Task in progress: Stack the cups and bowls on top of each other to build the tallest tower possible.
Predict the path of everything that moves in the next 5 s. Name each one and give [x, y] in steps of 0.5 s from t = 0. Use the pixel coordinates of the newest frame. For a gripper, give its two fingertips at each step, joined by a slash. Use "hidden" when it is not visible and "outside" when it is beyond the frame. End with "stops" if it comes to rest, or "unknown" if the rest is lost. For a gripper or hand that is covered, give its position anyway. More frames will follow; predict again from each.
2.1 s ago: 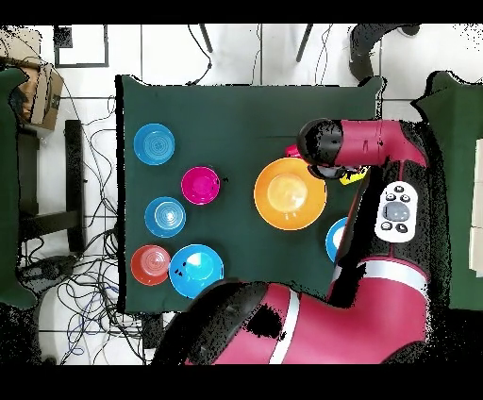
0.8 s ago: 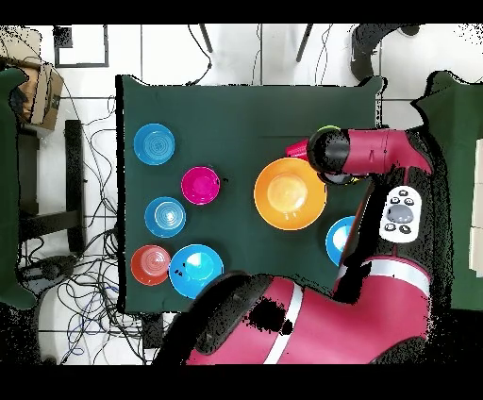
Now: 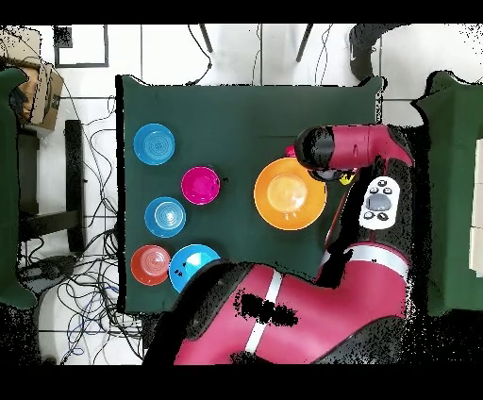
gripper: [342, 160]/[356, 165] [340, 156]/[354, 161] [339, 157]/[353, 162] [341, 158]/[355, 163] [349, 162]/[362, 166] [352, 164]/[366, 168] [350, 165]/[364, 169] [347, 164]/[361, 168] [343, 163]/[357, 167] [341, 162]/[354, 167] [338, 161]/[352, 166]

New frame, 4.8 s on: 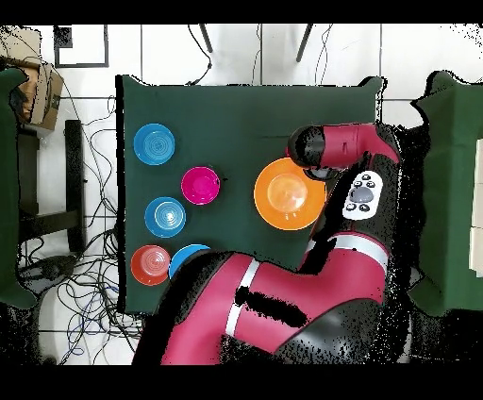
gripper: [340, 162]/[353, 166] [337, 161]/[351, 165] [334, 159]/[347, 164] [333, 167]/[346, 173] [335, 178]/[349, 183] [341, 175]/[355, 181] [344, 174]/[357, 179] [345, 181]/[358, 186] [343, 186]/[356, 190] [345, 188]/[358, 193] [349, 181]/[362, 185]

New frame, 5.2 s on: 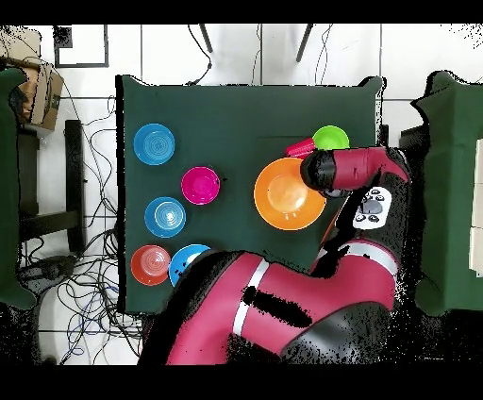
yellow cup: hidden hidden hidden hidden hidden hidden hidden [350, 137] [345, 133] [337, 129] [327, 125]
green bowl: [331, 143] [331, 143] [330, 143] [327, 140] [327, 140] [327, 140] [323, 137] stops
gripper: [353, 175]/[366, 179] [357, 167]/[371, 171] [360, 162]/[374, 167] [368, 164]/[368, 164] [368, 164]/[368, 164] [365, 163]/[365, 163] [362, 150]/[362, 150] [366, 142]/[366, 142] [359, 139]/[359, 139] [352, 135]/[352, 135] [341, 129]/[341, 129]

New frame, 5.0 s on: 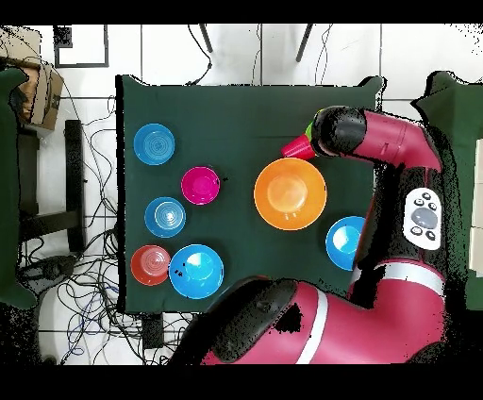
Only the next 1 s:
gripper: [341, 129]/[341, 129] [329, 113]/[329, 113] [324, 108]/[324, 108]

